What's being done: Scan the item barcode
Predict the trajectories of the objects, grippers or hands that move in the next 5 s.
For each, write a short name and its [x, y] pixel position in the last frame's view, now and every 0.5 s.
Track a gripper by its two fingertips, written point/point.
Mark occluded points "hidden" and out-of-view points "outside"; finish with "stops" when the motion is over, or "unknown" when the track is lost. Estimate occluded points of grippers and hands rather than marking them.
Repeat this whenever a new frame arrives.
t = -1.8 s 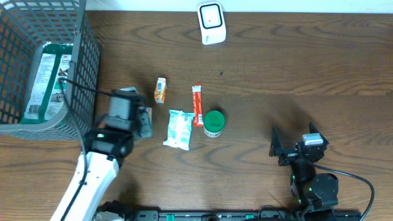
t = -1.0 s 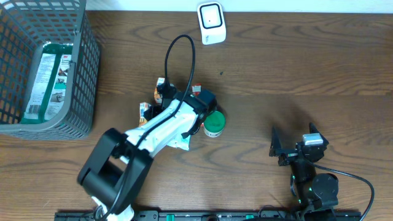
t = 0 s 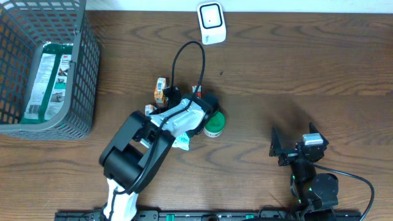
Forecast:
robot's left gripper: [150, 116]/[151, 116] [149, 118]/[150, 118] [151, 119]/[154, 119] [150, 112]/[161, 111] [101, 57]/[122, 48] [3, 70]/[24, 53] [32, 83]/[57, 74] [49, 91]/[75, 86] [48, 91]/[75, 87] [55, 92]/[83, 90] [35, 97]/[63, 89]

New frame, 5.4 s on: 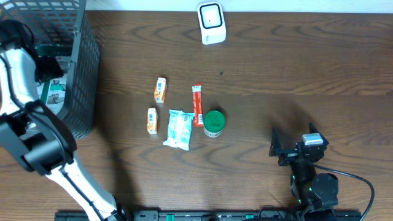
green and white 3M pouch: [49, 85] [49, 85] [48, 86] [45, 85] [10, 66] [74, 54] [150, 66] [194, 85] [198, 100] [205, 106] [207, 104]
jar with green lid: [214, 123] [214, 123] [214, 123] [214, 123] [214, 123] [214, 123] [214, 123] [214, 123] [215, 123] [219, 123] [223, 122]
robot's left gripper: [24, 86]/[53, 75] [44, 96]/[72, 88] [40, 100]/[68, 93] [44, 100]/[46, 100] outside [73, 52]/[75, 51] [179, 79]/[180, 78] [189, 95]/[191, 94] [194, 111]/[195, 111] [202, 117]/[204, 117] [207, 115]/[208, 115]

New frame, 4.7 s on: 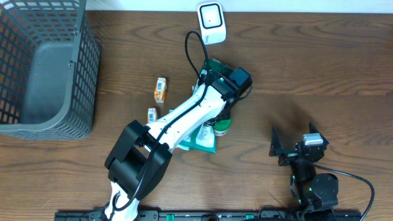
green and white 3M pouch: [206, 106] [207, 103] [205, 101] [197, 106] stops
robot's left gripper: [205, 116]/[206, 116] [204, 112]/[205, 112] [202, 112]/[204, 111] [196, 105]/[214, 103] [106, 71]/[126, 57] [44, 77]/[61, 59] [12, 86]/[32, 57] stops

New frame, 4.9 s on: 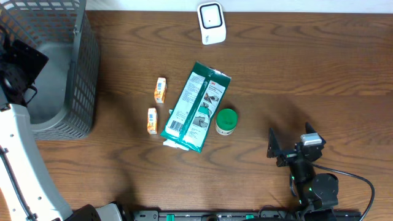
jar with green lid: [227, 122] [227, 122] [227, 122] [227, 122] [227, 122] [227, 122] [227, 122] [226, 122] [233, 126] [241, 130] [246, 134]
robot's right gripper: [270, 129]/[303, 124] [281, 131]/[316, 127] [290, 113]/[330, 111] [270, 97]/[292, 98] [221, 116]/[252, 121] [214, 118]/[241, 124] [216, 120]/[238, 124] [216, 122]/[237, 126] [224, 128]/[241, 129] [231, 136]/[249, 137] [239, 131]/[256, 135]

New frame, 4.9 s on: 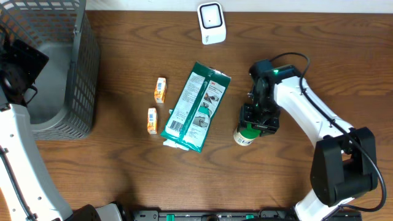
jar with green lid: [247, 133] [243, 138] [238, 144] [246, 133] [250, 133] stops
robot's right gripper: [240, 131]/[257, 135] [236, 135]/[252, 139] [234, 134]/[248, 140] [238, 124]/[255, 129] [238, 123]/[263, 129] [235, 80]/[260, 86] [214, 83]/[237, 92] [198, 98]/[220, 106] [193, 104]/[215, 113] [199, 113]/[213, 121] [196, 115]/[211, 124]

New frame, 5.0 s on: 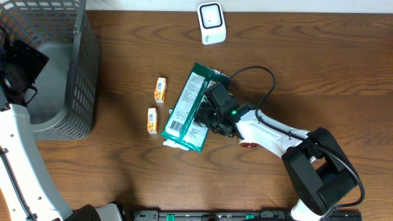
green and white 3M pouch: [196, 107] [195, 106] [194, 105] [193, 104] [191, 103] [190, 102] [187, 100] [188, 99] [193, 98] stops
robot's right gripper: [196, 115]/[211, 124] [201, 118]/[207, 121] [197, 114]/[212, 121] [203, 119]/[203, 119] [214, 104]/[214, 104] [201, 105]/[223, 114] [188, 114]/[200, 120] [195, 116]/[195, 116] [203, 111]/[203, 111] [201, 114]/[209, 114] [207, 107]/[219, 108]

